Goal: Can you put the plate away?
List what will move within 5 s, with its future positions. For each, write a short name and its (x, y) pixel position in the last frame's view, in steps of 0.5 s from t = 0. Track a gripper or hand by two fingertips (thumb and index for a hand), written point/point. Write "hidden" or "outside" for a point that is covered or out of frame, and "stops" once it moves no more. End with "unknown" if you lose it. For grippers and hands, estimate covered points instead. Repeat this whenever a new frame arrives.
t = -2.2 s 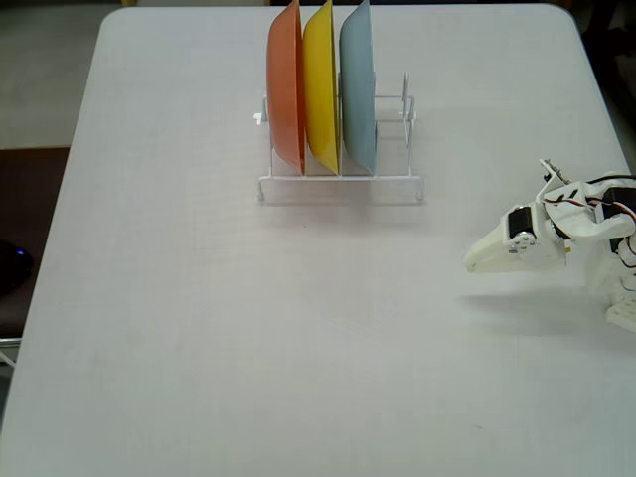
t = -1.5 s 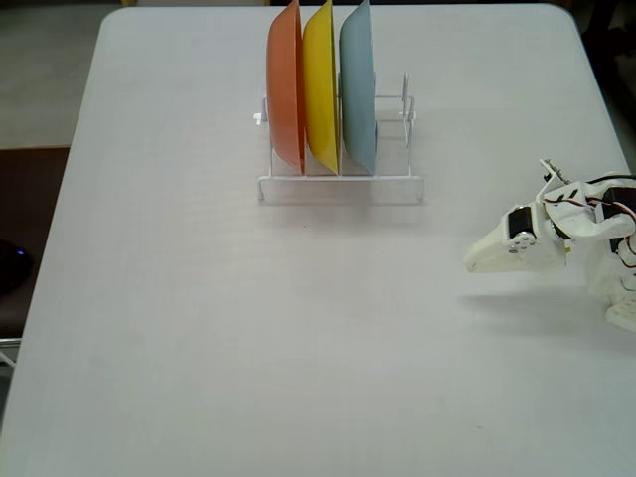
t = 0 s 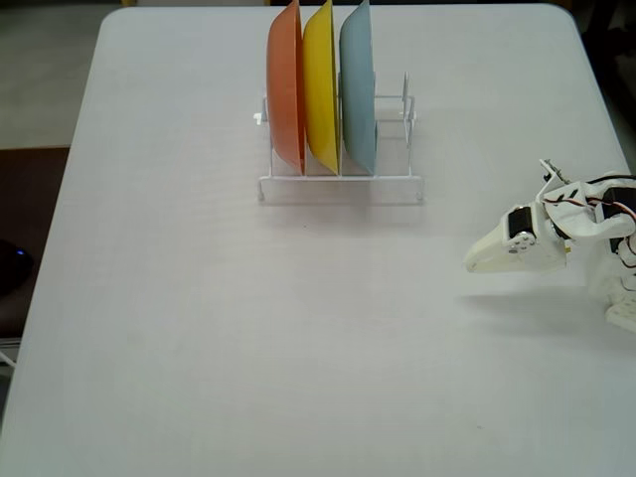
cream white plate: hidden hidden (302, 281) (343, 287) (353, 288) (358, 286) (361, 283) (363, 280) (359, 279) (362, 276) (374, 256)
human hand: outside outside (276, 193)/(276, 238) (314, 195)/(318, 238) (324, 191)/(329, 236) (329, 186)/(334, 233) (333, 182)/(337, 230) (337, 180)/(340, 228) (339, 182)/(339, 229) (341, 182)/(339, 227) (344, 180)/(336, 221)
gripper: (467, 261)/(466, 261) (467, 261)/(466, 261) (467, 261)/(466, 260) (467, 261)/(466, 261) (474, 255)/(474, 255) (432, 220)/(432, 220) (369, 222)/(369, 222) (334, 230)/(306, 211) (317, 253)/(286, 233) (308, 253)/(294, 243) (332, 223)/(330, 222)

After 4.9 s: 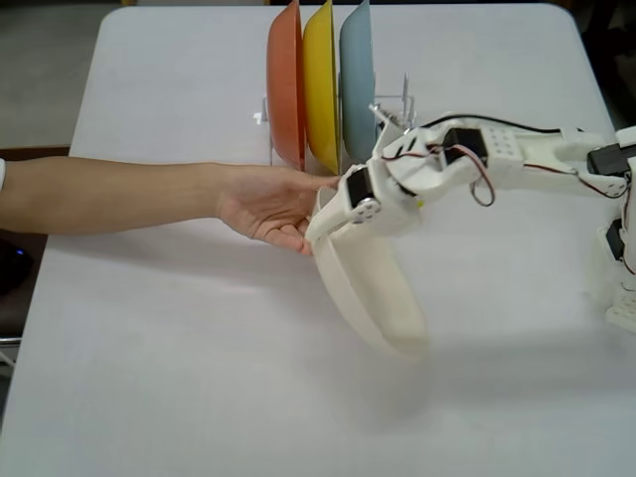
cream white plate: (368, 271) (402, 197) (436, 123) (468, 66) (451, 46) (418, 42) (415, 61) (410, 79) (404, 85) (402, 86) (398, 86)
gripper: (321, 236)/(318, 234) (397, 149)/(396, 148) (469, 55)/(470, 54) (515, 27)/(515, 27) outside (439, 6)/(439, 6) (429, 30)/(429, 30) (417, 46)/(417, 46) (400, 69)/(381, 59) (419, 99)/(378, 76) (444, 113)/(403, 85)

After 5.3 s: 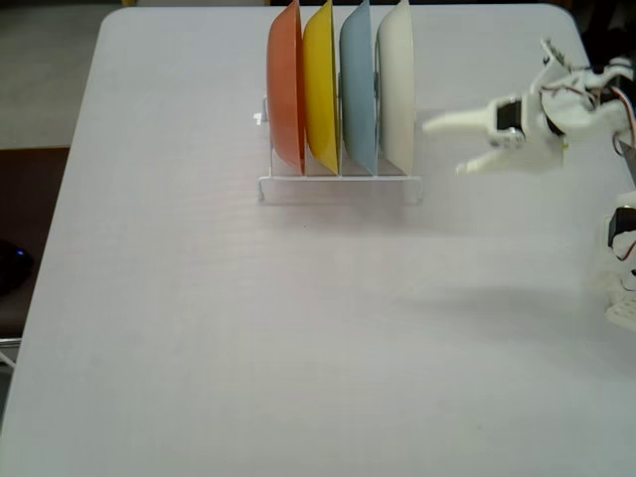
gripper: (452, 167)/(421, 140) (457, 235)/(456, 234) (459, 240)/(459, 240) (459, 254)/(459, 254) (457, 254)/(457, 254) (460, 253)/(460, 253) (464, 257)/(464, 257) stops

